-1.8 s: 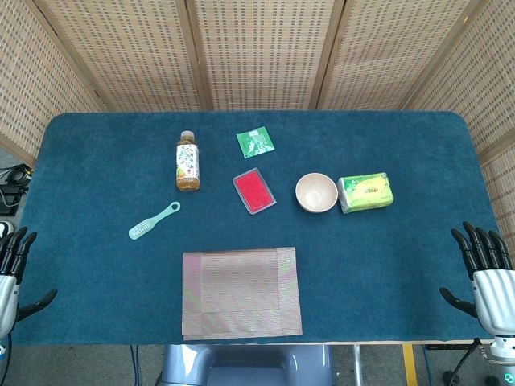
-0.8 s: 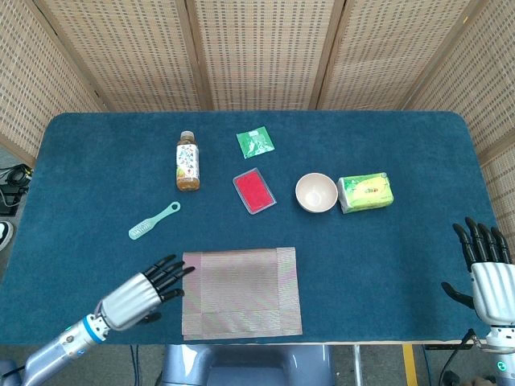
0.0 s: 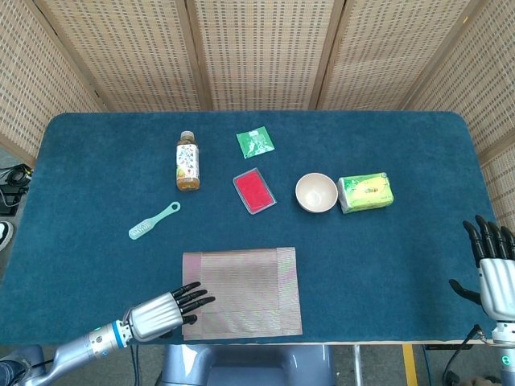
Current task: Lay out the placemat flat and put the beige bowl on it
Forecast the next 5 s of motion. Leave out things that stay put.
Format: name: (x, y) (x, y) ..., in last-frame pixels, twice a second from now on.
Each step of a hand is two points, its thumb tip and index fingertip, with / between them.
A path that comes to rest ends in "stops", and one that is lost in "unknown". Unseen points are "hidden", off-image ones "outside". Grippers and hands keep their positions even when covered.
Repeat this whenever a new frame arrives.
brown woven placemat: (241, 294) (242, 293) (245, 291) (250, 287) (254, 282) (257, 279) (255, 276) (248, 257) (241, 235) stops
left robot hand: (171, 334)/(196, 318) (185, 330)/(206, 319) (196, 327)/(213, 320) (200, 325)/(217, 318) (204, 322)/(220, 314) (208, 314)/(221, 305) (202, 273)/(215, 259) (182, 205)/(190, 186) (165, 181)/(164, 143) (125, 201)/(111, 142) (84, 226)/(61, 165)
right robot hand: (450, 281)/(463, 222) (451, 280)/(465, 221) (452, 280)/(467, 220) (452, 280)/(467, 221) (452, 280)/(466, 221) (451, 281)/(466, 221) (451, 281)/(465, 222) (449, 281)/(462, 223) (444, 282)/(454, 224) (417, 283)/(411, 228) (361, 289)/(333, 245)

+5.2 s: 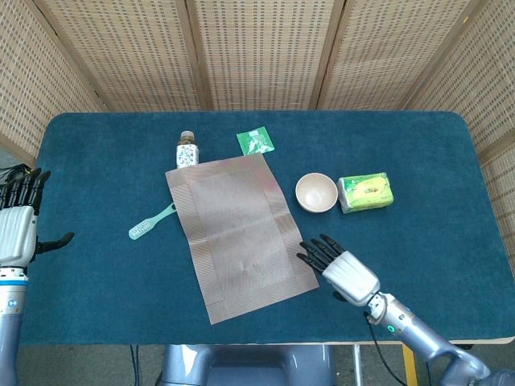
brown woven placemat: (240, 236) (240, 236) (240, 236) (238, 234) (234, 233) (236, 236) (250, 249) (273, 262) (294, 260) (303, 260) (303, 261)
left robot hand: (73, 234)/(50, 172) (75, 233)/(53, 172) (76, 233)/(55, 171) (78, 234)/(58, 172) (80, 235)/(60, 173) (82, 236)/(63, 174) (85, 238)/(68, 176) (88, 240)/(72, 178) (89, 240)/(74, 178) (95, 241)/(84, 180) (132, 240)/(139, 186)
right robot hand: (334, 294)/(297, 255) (308, 294)/(270, 264) (303, 289)/(269, 266) (295, 281)/(265, 259) (289, 274)/(271, 259) (290, 276)/(282, 268) (307, 289)/(297, 282) (334, 287)/(319, 278) (349, 250)/(325, 237) (369, 234)/(342, 213) (402, 246)/(396, 202)

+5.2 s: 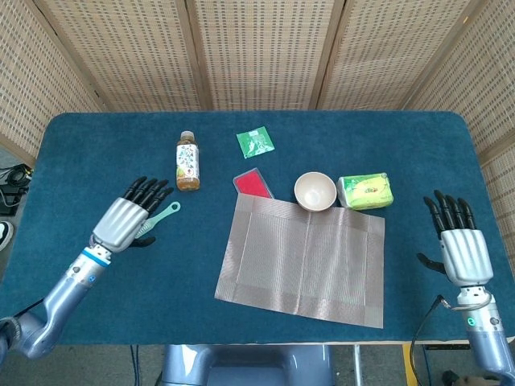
brown woven placemat: (303, 261) (303, 261) (303, 261) (304, 261) (308, 262) (314, 263) (316, 264) (316, 264) (313, 266) (293, 272) (267, 278)
left robot hand: (154, 239)/(172, 189) (202, 244)/(234, 218) (215, 257)/(244, 235) (227, 254)/(253, 238) (238, 251)/(257, 241) (244, 250)/(258, 243) (245, 252)/(258, 245) (244, 255)/(256, 248) (239, 261)/(250, 253) (219, 274)/(229, 266) (193, 285)/(203, 277)
right robot hand: (418, 255)/(425, 198) (430, 257)/(446, 201) (429, 259)/(443, 202) (430, 258)/(445, 201) (429, 258)/(444, 201) (428, 259)/(443, 201) (428, 259)/(443, 202) (427, 260)/(443, 203) (426, 261)/(442, 203) (425, 263)/(440, 205) (424, 265)/(438, 207)

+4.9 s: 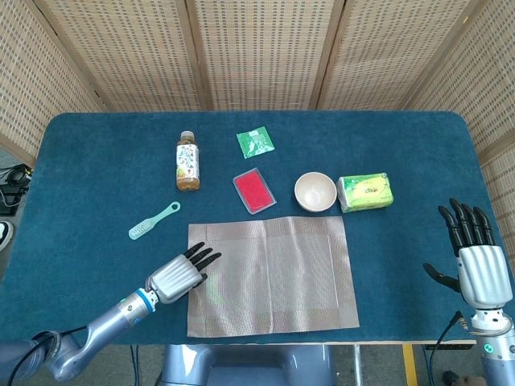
brown woven placemat: (270, 277) (254, 279) (243, 280) stops
beige bowl: (315, 191) (315, 191) (315, 191) (315, 191) (315, 191) (315, 191) (315, 191) (313, 190) (307, 188) (287, 204) (250, 246)
left robot hand: (196, 285)/(207, 277) (180, 285)/(190, 277) (169, 285)/(178, 276) (157, 276)/(170, 252) (133, 253)/(148, 200) (96, 234)/(85, 175) (92, 232)/(80, 172) stops
right robot hand: (424, 265)/(439, 207) (423, 266)/(437, 208) (422, 267)/(436, 209) (421, 266)/(435, 209) (415, 261)/(422, 204) (379, 239)/(367, 187) (346, 227)/(331, 186) (328, 219)/(317, 196) (318, 208)/(313, 200) (302, 220)/(299, 212) (269, 260)/(264, 255)

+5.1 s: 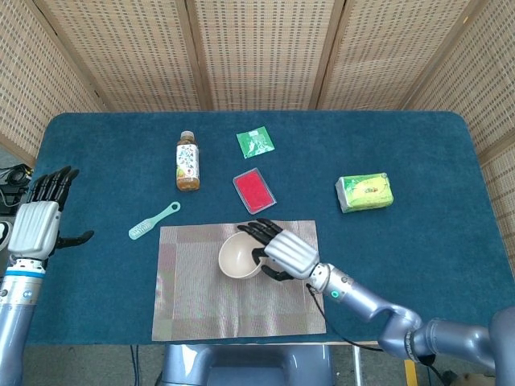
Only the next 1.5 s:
beige bowl: (242, 255) (223, 271) (230, 274) (235, 277)
right robot hand: (262, 268)/(257, 263) (241, 281)/(236, 276) (257, 283)/(244, 272) (292, 281)/(253, 246)

